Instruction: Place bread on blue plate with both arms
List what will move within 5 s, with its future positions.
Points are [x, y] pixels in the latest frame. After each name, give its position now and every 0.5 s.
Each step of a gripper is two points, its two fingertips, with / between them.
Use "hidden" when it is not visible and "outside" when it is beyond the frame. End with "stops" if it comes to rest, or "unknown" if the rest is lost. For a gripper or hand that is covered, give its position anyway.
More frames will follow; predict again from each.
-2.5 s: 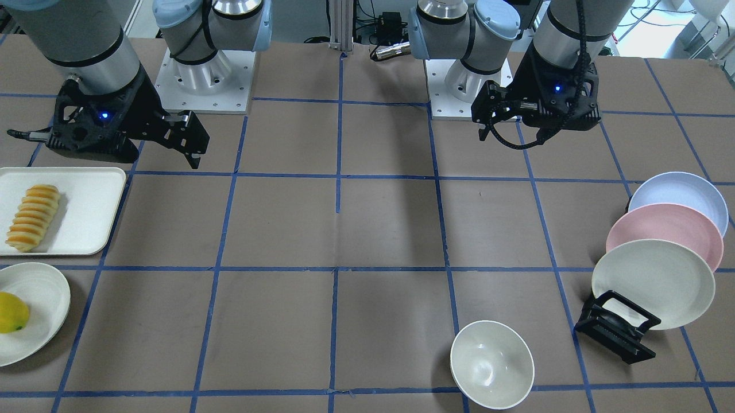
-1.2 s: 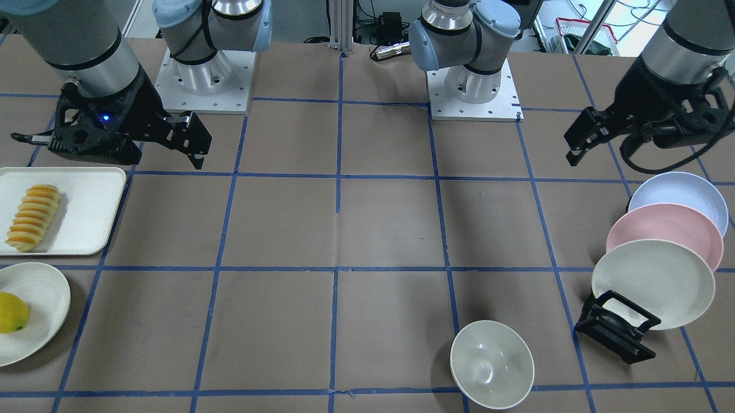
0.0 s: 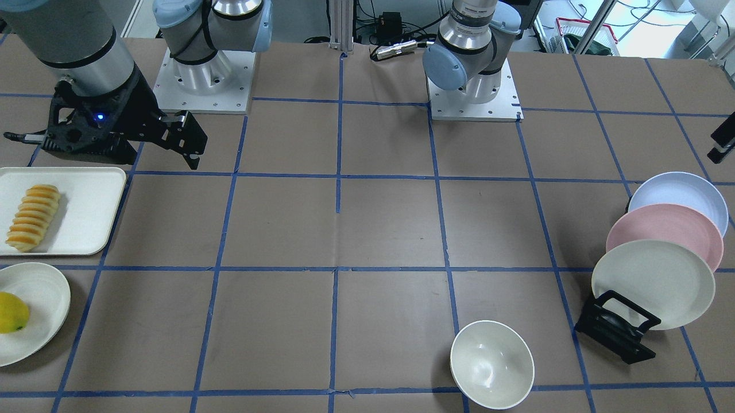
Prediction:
blue plate: [679, 211] [679, 211] [679, 211] [679, 211] [679, 211] [679, 211] [679, 211] [681, 208] [691, 188] [704, 164] [699, 160]
robot's left gripper: outside/[727, 158] outside outside/[728, 187] [732, 200]/[706, 202] [720, 205]/[696, 207] [715, 204]/[693, 207] [705, 205]/[695, 207] [713, 204]/[712, 204] [728, 195]/[728, 195] outside outside
robot's right gripper: [186, 165]/[129, 160] [122, 172]/[67, 165] [75, 166]/[23, 153] [69, 171]/[16, 159] [67, 177]/[13, 170] [45, 188]/outside [11, 217]/outside [24, 209]/outside [42, 203]/outside [51, 205]/[5, 210] [52, 216]/[8, 221]

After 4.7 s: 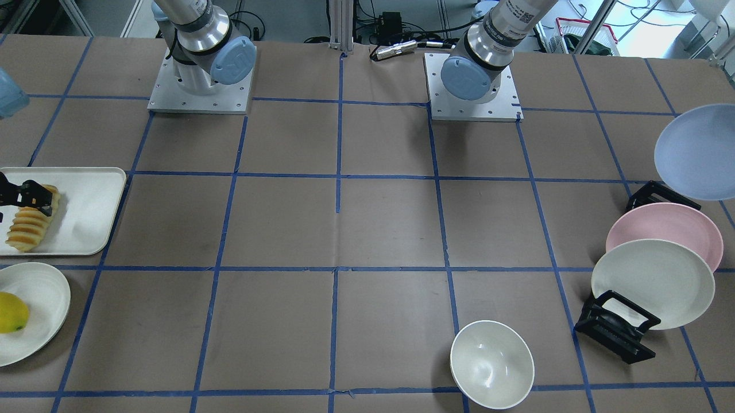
striped bread loaf: [33, 217] [32, 217] [31, 217] [26, 214] [18, 209] [10, 204] [62, 216] [114, 228] [168, 238] [224, 247] [274, 254]
blue plate: [710, 153] [690, 165] [671, 178] [601, 201] [480, 234] [358, 267] [349, 267] [339, 266] [333, 266] stops
robot's left gripper: outside outside outside [649, 205]/[649, 205] [499, 253]/[499, 253] [404, 263]/[404, 263] [386, 260]/[386, 260] [375, 263]/[375, 263] [372, 265]/[370, 266] [390, 267]/[361, 267] [425, 280]/[387, 282]
robot's right gripper: [51, 211]/[6, 216] [54, 218]/[11, 223] [56, 221]/[16, 225] [36, 223]/[24, 225] [20, 215]/[11, 216] [19, 211]/[11, 211] [57, 218]/[50, 219] [111, 231]/[104, 232] [181, 245]/[175, 245] [243, 253]/[236, 254] [289, 262]/[283, 262]

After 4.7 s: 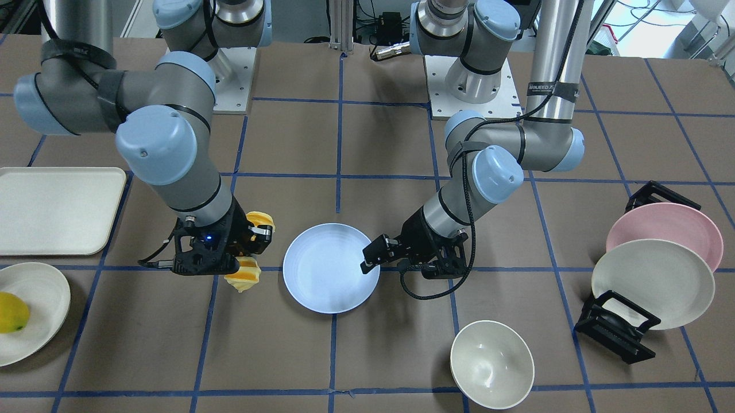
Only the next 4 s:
striped bread loaf: [249, 251] [294, 257] [323, 261] stops
robot's left gripper: [401, 273]/[367, 274] [457, 276]/[414, 281] [519, 231]/[471, 239] [540, 176]/[490, 184] [540, 157]/[489, 162] [538, 153]/[488, 156] [550, 151]/[498, 154] [548, 151]/[496, 155] [544, 154]/[493, 157]
robot's right gripper: [263, 258]/[256, 258] [307, 263]/[301, 263] [326, 265]/[320, 265] [332, 265]/[313, 264] [341, 265]/[299, 264] [305, 264]/[256, 263] [255, 231]/[198, 232] [234, 141]/[173, 143] [222, 144]/[161, 146]

